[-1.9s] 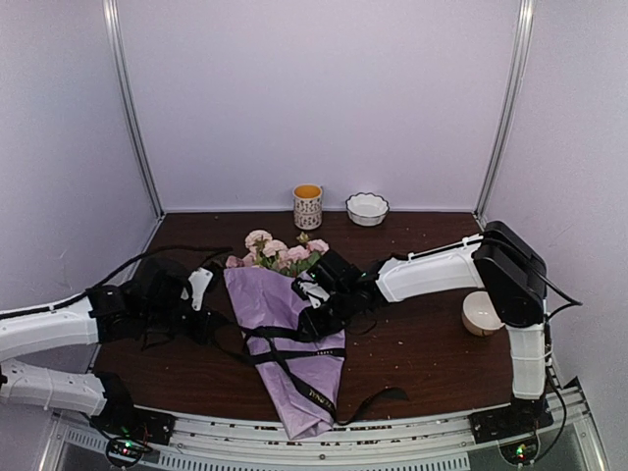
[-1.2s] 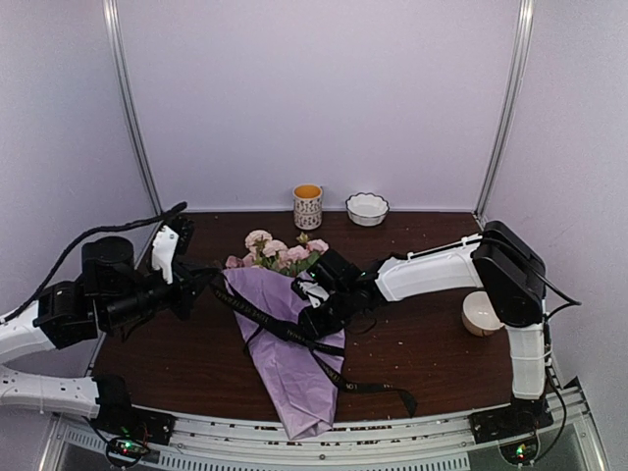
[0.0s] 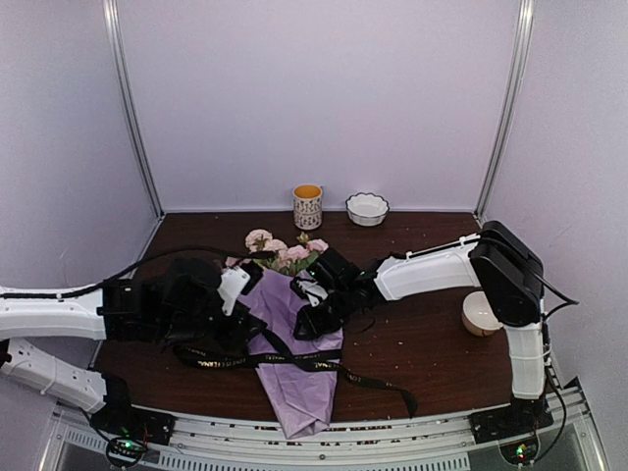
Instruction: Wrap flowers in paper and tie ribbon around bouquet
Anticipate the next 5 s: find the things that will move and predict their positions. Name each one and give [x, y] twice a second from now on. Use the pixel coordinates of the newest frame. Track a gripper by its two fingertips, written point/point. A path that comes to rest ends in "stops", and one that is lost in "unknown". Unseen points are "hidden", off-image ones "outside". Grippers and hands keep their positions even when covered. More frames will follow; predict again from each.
black ribbon with gold lettering: [296, 360] [297, 361] [299, 362] [298, 358] [290, 350] [287, 345] stops
robot's left gripper: [250, 313]/[266, 327] [278, 341]/[290, 362] [293, 345]/[304, 364] [298, 354]/[298, 354] [274, 327]/[274, 327] [270, 324]/[270, 324] [267, 325]/[267, 325] stops
robot's right gripper: [296, 336]/[307, 332] [296, 337]/[306, 334] [296, 336]/[307, 334] [307, 334]/[318, 333] [306, 341]/[315, 339] [295, 337]/[303, 337] [292, 336]/[292, 336] [286, 337]/[286, 337] [286, 347]/[294, 346] [297, 305]/[307, 304] [300, 341]/[306, 339]

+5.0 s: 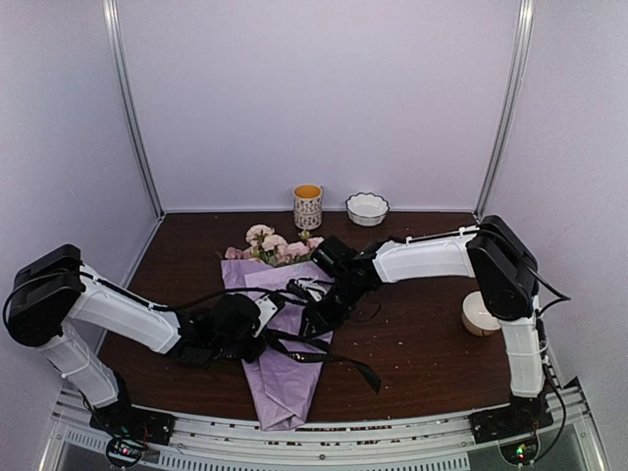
black ribbon with gold lettering: [284, 347] [284, 348] [283, 349] [282, 349] [281, 340] [279, 331] [277, 325] [277, 320] stops
robot's left gripper: [265, 329]/[265, 329] [265, 329]/[265, 329] [264, 329]/[264, 329] [263, 328]/[263, 328] [247, 310]/[267, 329] [218, 310]/[243, 326] [183, 333]/[217, 343] [202, 347]/[202, 347] [188, 333]/[188, 333] [183, 329]/[183, 329] [182, 312]/[182, 312]
robot's right gripper: [301, 340]/[307, 337] [292, 352]/[299, 350] [283, 354]/[291, 351] [287, 364]/[293, 360] [292, 359]/[292, 359] [292, 324]/[292, 324] [301, 310]/[301, 310] [308, 306]/[308, 306] [348, 276]/[348, 276] [396, 267]/[397, 267] [339, 249]/[339, 249]

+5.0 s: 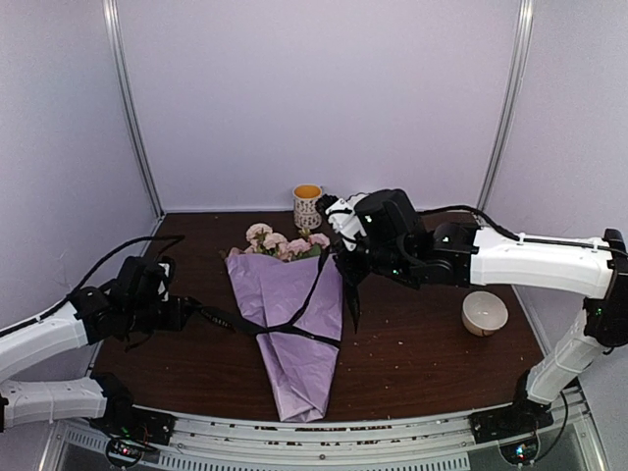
pink flower bouquet in purple paper: [289, 312] [289, 312] [290, 311] [296, 307] [310, 300] [324, 294] stops
black ribbon with gold lettering: [281, 321] [275, 321] [276, 312] [286, 305] [299, 312] [313, 319] [316, 322] [333, 298] [322, 289] [314, 307] [309, 326]
robot's left gripper: [182, 310]/[182, 310] [195, 312]/[195, 312] [218, 296]/[218, 296] [173, 333]/[173, 333] [162, 326]/[162, 326] [154, 332]/[154, 332] [153, 332]/[153, 332] [210, 290]/[210, 290] [272, 241]/[292, 279] [317, 228]/[324, 250] [319, 223]/[319, 223]
robot's right gripper: [336, 247]/[336, 247] [297, 232]/[298, 231] [256, 218]/[256, 218] [455, 237]/[456, 237] [489, 259]/[489, 259] [506, 273]/[506, 273] [497, 271]/[497, 271] [402, 177]/[402, 177] [319, 185]/[319, 185] [309, 191]/[309, 191] [317, 221]/[328, 207]

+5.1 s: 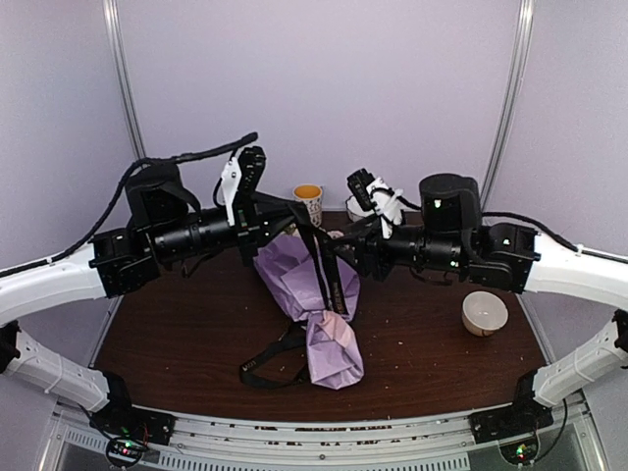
pink flower bouquet in purple paper: [315, 294] [285, 309] [289, 309] [298, 310] [303, 311] [313, 314] stops
black ribbon with gold lettering: [305, 319] [286, 316] [287, 315] [293, 315] [302, 313] [297, 326] [295, 333] [295, 335] [313, 332] [326, 337] [327, 337]
robot's left gripper: [305, 210]/[305, 210] [296, 210]/[296, 210] [323, 214]/[323, 214] [325, 208]/[325, 208] [316, 208]/[316, 208] [311, 223]/[311, 223] [309, 225]/[309, 225] [308, 225]/[308, 225] [271, 285]/[292, 308] [242, 365]/[260, 379] [251, 383]/[251, 383]
robot's right gripper: [327, 246]/[341, 232] [290, 350]/[301, 341] [275, 347]/[283, 334] [266, 362]/[272, 343] [287, 393]/[288, 379] [271, 378]/[274, 360] [308, 296]/[319, 273] [305, 260]/[307, 258] [375, 258]/[383, 257] [421, 277]/[437, 279] [420, 264]/[436, 266]

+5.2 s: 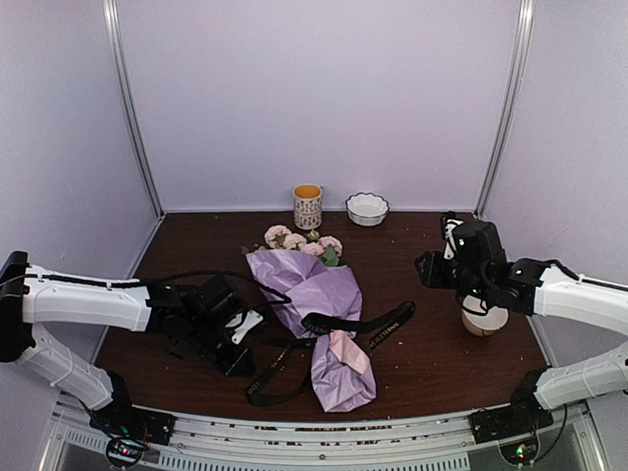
pink flower bouquet in purple paper: [317, 315] [317, 315] [317, 315] [300, 317] [299, 317] [299, 317] [299, 317] [299, 317] [299, 316] [289, 314] [286, 313]
black ribbon with gold lettering: [328, 337] [326, 335] [322, 332] [320, 330] [320, 330] [321, 325] [323, 320] [323, 318] [319, 320] [306, 329] [297, 335]
robot's left gripper: [250, 371]/[254, 374] [242, 386]/[258, 404] [247, 351]/[247, 351] [258, 303]/[258, 303] [259, 299]/[259, 299] [253, 302]/[253, 302] [249, 302]/[264, 328] [270, 305]/[279, 318] [282, 309]/[282, 309] [273, 301]/[273, 301] [271, 303]/[271, 303]
robot's right gripper: [416, 262]/[432, 264] [406, 268]/[422, 268] [390, 266]/[404, 265] [292, 289]/[301, 275] [266, 323]/[274, 307] [265, 302]/[266, 302] [288, 268]/[288, 267] [299, 262]/[299, 262] [303, 282]/[304, 282] [259, 362]/[267, 350] [284, 308]/[295, 297]

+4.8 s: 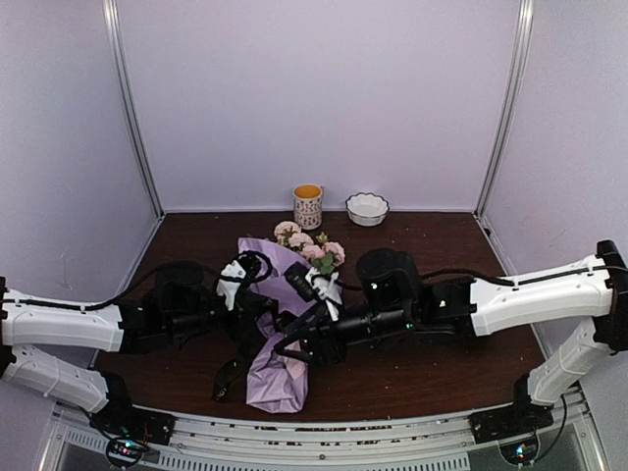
robot's left gripper: [270, 302]/[270, 302] [271, 305]/[271, 305] [271, 306]/[271, 306] [269, 306]/[271, 309] [235, 305]/[253, 322] [252, 334]/[265, 349] [261, 319]/[261, 319] [266, 319]/[266, 319] [268, 317]/[268, 317] [258, 302]/[273, 320] [269, 300]/[279, 317]
robot's right gripper: [276, 349]/[285, 332] [274, 315]/[286, 307] [266, 310]/[274, 305] [270, 304]/[270, 304] [275, 300]/[275, 300] [276, 298]/[276, 298] [273, 303]/[279, 299] [267, 309]/[277, 301] [267, 308]/[273, 304] [272, 306]/[272, 306] [274, 305]/[274, 305]

